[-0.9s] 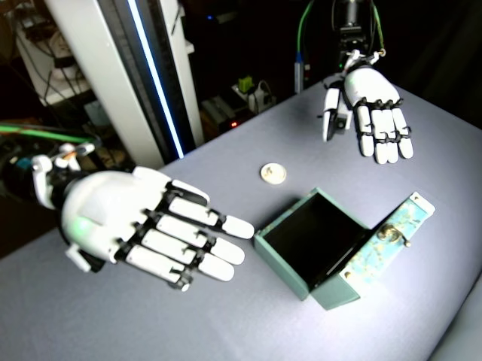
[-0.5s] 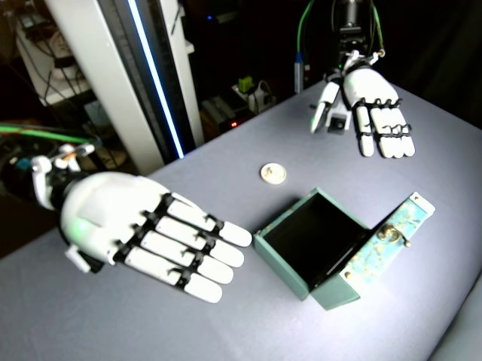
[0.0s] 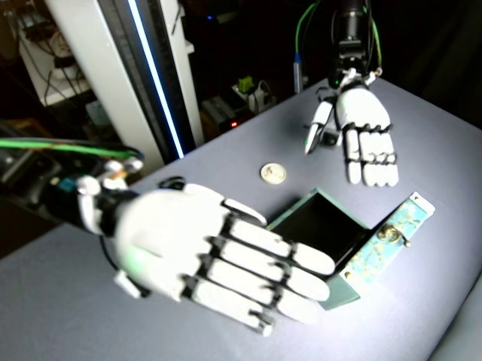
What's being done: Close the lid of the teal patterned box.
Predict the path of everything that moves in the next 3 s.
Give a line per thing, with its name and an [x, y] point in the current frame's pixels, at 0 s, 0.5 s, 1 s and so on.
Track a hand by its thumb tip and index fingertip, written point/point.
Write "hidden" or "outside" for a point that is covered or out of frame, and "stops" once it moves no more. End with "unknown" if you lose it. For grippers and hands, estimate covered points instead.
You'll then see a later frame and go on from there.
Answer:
teal patterned box lid: [373, 251] [373, 251] [369, 248] [356, 239] [336, 231] [319, 232] [318, 232]
left robot hand: [264, 223]/[331, 267] [316, 223]/[404, 275] [322, 213]/[400, 264] [312, 187]/[368, 226] [275, 180]/[324, 209] [236, 168]/[284, 206] [215, 160]/[259, 197]
right robot hand: [307, 153]/[355, 182] [305, 165]/[345, 198] [309, 169]/[346, 202] [310, 168]/[346, 199] [303, 160]/[338, 188] [305, 156]/[327, 179] [313, 143]/[344, 170]

